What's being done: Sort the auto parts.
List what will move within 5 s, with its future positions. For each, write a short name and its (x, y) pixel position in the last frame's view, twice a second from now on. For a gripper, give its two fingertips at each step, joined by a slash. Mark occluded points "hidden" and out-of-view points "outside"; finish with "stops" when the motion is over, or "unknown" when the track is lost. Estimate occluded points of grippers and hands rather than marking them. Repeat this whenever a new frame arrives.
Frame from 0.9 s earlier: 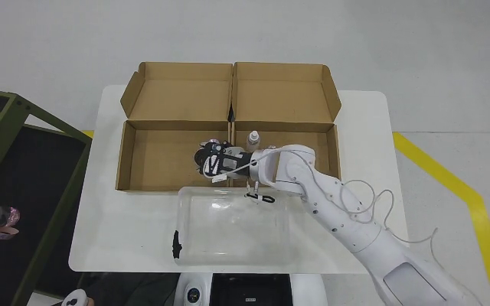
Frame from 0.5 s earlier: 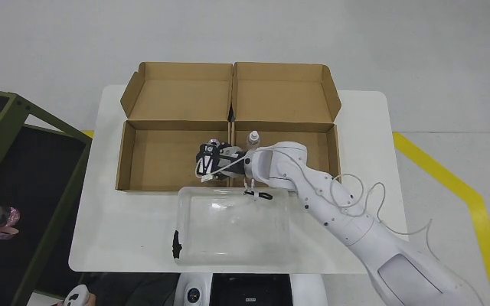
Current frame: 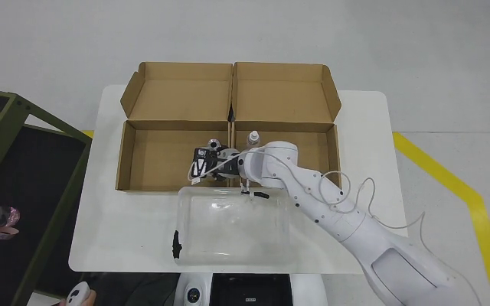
robot's right gripper: (201, 171)/(204, 151) (204, 171)/(206, 151) (203, 173)/(205, 149) (192, 171)/(195, 145) (194, 177)/(200, 144) (224, 183)/(235, 146) (271, 176)/(291, 143) (308, 178)/(337, 149) (331, 188)/(375, 158) (339, 197)/(391, 165) (340, 197)/(391, 165)

